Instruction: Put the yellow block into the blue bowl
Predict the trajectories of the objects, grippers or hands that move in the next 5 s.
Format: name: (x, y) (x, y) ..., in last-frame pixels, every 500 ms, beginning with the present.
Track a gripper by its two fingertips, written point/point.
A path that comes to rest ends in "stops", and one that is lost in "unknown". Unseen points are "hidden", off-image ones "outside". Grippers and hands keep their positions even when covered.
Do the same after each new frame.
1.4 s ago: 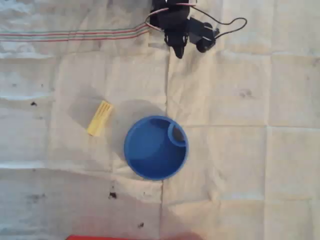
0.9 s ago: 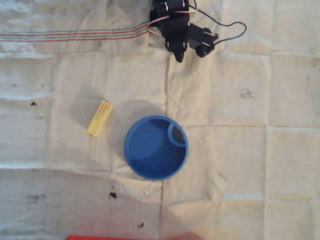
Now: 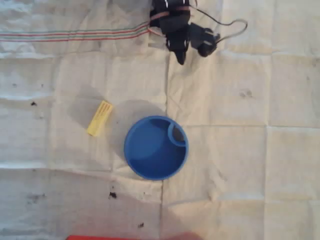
yellow block: (100, 119) (100, 119) (100, 119) (100, 119) (100, 119) (100, 119) (100, 119) (100, 119) (100, 119) (100, 119) (114, 125)
gripper: (185, 64)/(185, 64) (187, 66)/(187, 66) (174, 83)/(174, 84) (145, 102)/(145, 103) (109, 103)/(115, 107) (104, 101)/(118, 111) (96, 105)/(109, 115) (93, 108)/(106, 119) (95, 108)/(108, 118) (96, 114)/(108, 124) (97, 116)/(100, 119)

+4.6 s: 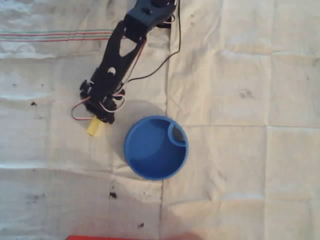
yellow block: (100, 119) (117, 126) (135, 134) (149, 140) (150, 142) (152, 145) stops
gripper: (97, 114)/(108, 122) (96, 116)/(100, 119) (113, 125)/(117, 128) (152, 133)/(157, 136) (151, 140)/(156, 143) (149, 140)/(159, 146) (144, 119)/(144, 119) (153, 84)/(153, 84) (170, 52)/(170, 52) (170, 60)/(170, 60) (169, 62)/(169, 62)

